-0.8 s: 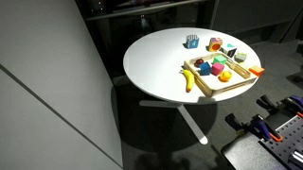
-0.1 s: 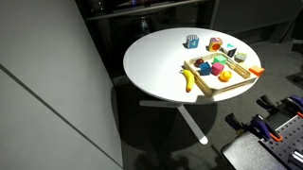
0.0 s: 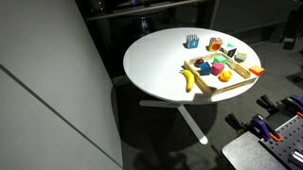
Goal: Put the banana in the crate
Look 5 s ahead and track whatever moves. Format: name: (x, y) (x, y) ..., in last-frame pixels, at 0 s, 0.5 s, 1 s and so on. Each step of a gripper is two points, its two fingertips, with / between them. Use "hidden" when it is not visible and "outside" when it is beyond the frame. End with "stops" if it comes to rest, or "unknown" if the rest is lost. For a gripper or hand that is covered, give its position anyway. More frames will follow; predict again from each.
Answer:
black robot gripper: (287, 49)/(301, 43) (253, 41)/(270, 37) (229, 47)/(246, 42) (222, 52)/(238, 49) (214, 58)/(230, 57) (213, 61)/(230, 57) (209, 65)/(227, 60) (201, 72)/(220, 68) (197, 77)/(217, 73) (194, 81)/(213, 79) (191, 85)/(209, 83)

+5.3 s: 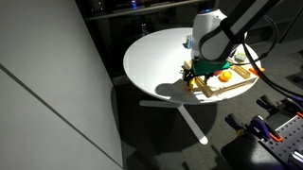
yellow banana: (189, 80) (189, 80) (188, 80) (187, 79) (194, 75) (202, 71) (207, 71) (211, 75) stops
black robot gripper: (188, 86)/(206, 84) (186, 89)/(202, 86) (187, 89)/(198, 87) (190, 86)/(196, 84) (198, 82)/(204, 81) (206, 79)/(212, 78) (212, 76)/(222, 74) (216, 75)/(232, 71) (226, 69)/(245, 63) (237, 57)/(255, 50) (242, 41)/(260, 36)

